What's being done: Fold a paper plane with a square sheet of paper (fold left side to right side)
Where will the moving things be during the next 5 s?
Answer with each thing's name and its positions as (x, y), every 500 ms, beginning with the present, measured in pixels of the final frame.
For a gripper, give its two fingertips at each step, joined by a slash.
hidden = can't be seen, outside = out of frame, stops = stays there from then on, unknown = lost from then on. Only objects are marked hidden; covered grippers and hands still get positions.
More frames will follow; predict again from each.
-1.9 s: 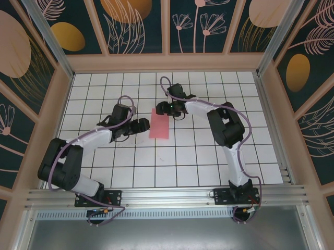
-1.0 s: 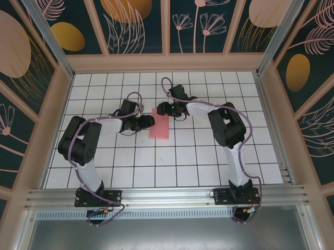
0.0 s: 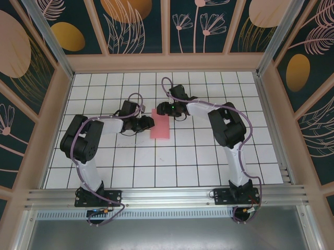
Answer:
robot's left gripper: (151, 126)/(154, 124) (151, 125)/(153, 124) (151, 127)/(151, 127) (153, 125)/(153, 125) (153, 126)/(153, 125) (153, 126)/(153, 126) (148, 122)/(152, 120) (153, 111)/(156, 110) (159, 117)/(162, 116) stops
robot's right gripper: (159, 112)/(168, 113) (159, 112)/(168, 113) (161, 113)/(172, 114) (164, 132)/(176, 126) (152, 145)/(161, 132) (152, 137)/(156, 131) (157, 136)/(157, 136) (156, 136)/(156, 136) (156, 135)/(156, 135) (160, 129)/(160, 129) (162, 126)/(163, 126)

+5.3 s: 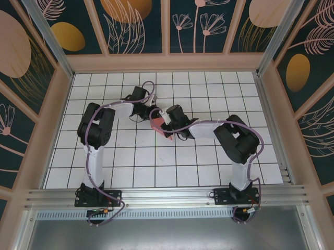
robot's left gripper: (159, 117)/(162, 116) (159, 117)/(162, 116) (159, 117)/(162, 116) (159, 117)/(162, 116) (158, 112)/(162, 111) (155, 117)/(157, 117) (159, 121)/(161, 120) (158, 126)/(160, 125) stops
robot's right gripper: (163, 126)/(163, 126) (165, 127)/(165, 127) (165, 126)/(165, 126) (166, 126)/(166, 126) (165, 126)/(165, 126) (165, 126)/(165, 126) (165, 126)/(165, 126) (165, 126)/(165, 126) (165, 126)/(165, 126) (163, 121)/(170, 118) (160, 131)/(164, 130)

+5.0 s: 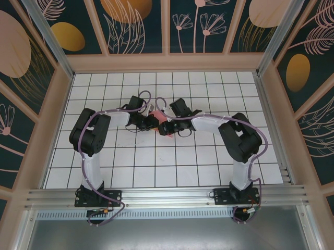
robot's left gripper: (158, 127)/(159, 126) (158, 127)/(159, 126) (158, 127)/(159, 126) (158, 127)/(159, 126) (158, 127)/(159, 126) (158, 127)/(159, 126) (158, 127)/(159, 126) (156, 124)/(159, 123) (165, 132)/(166, 131) (164, 135)/(165, 135) (163, 133)/(165, 132)
robot's right gripper: (160, 131)/(164, 129) (162, 135)/(166, 134) (164, 136)/(167, 135) (167, 137)/(169, 137) (171, 141)/(173, 141) (173, 135)/(174, 135) (169, 138)/(169, 138) stops

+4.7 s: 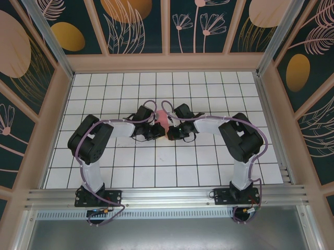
robot's left gripper: (163, 135)/(165, 134) (158, 126)/(160, 125) (155, 124)/(158, 123) (141, 113)/(146, 111) (142, 127)/(148, 123) (147, 128)/(153, 124) (151, 126)/(157, 122) (154, 124)/(158, 121) (157, 123)/(158, 122) stops
robot's right gripper: (169, 138)/(170, 138) (169, 138)/(170, 138) (169, 137)/(170, 137) (169, 137)/(171, 136) (166, 127)/(169, 127) (168, 125)/(171, 125) (169, 125)/(172, 124) (170, 124)/(172, 124) (170, 121)/(177, 119) (162, 131)/(170, 128) (163, 132)/(171, 129)

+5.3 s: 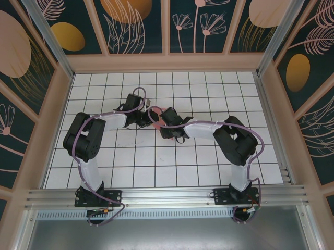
robot's left gripper: (157, 120)/(159, 120) (156, 118)/(161, 116) (149, 112)/(154, 109) (155, 122)/(159, 120) (157, 125)/(161, 123) stops
robot's right gripper: (164, 132)/(170, 130) (166, 131)/(168, 130) (166, 132)/(167, 132) (166, 133)/(167, 133) (166, 133)/(167, 133) (165, 133)/(167, 133) (164, 133)/(167, 133) (167, 125)/(171, 125) (165, 119)/(169, 120) (167, 121)/(167, 121) (169, 121)/(169, 121)

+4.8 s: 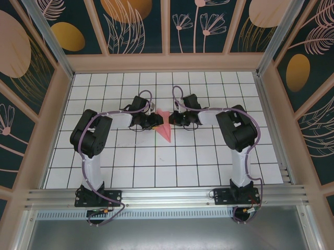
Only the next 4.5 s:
robot's left gripper: (159, 125)/(163, 123) (159, 125)/(163, 123) (159, 125)/(163, 123) (159, 125)/(163, 123) (159, 125)/(163, 123) (159, 125)/(163, 123) (159, 125)/(163, 123) (159, 125)/(163, 123) (157, 122)/(162, 120) (163, 120)/(167, 118)

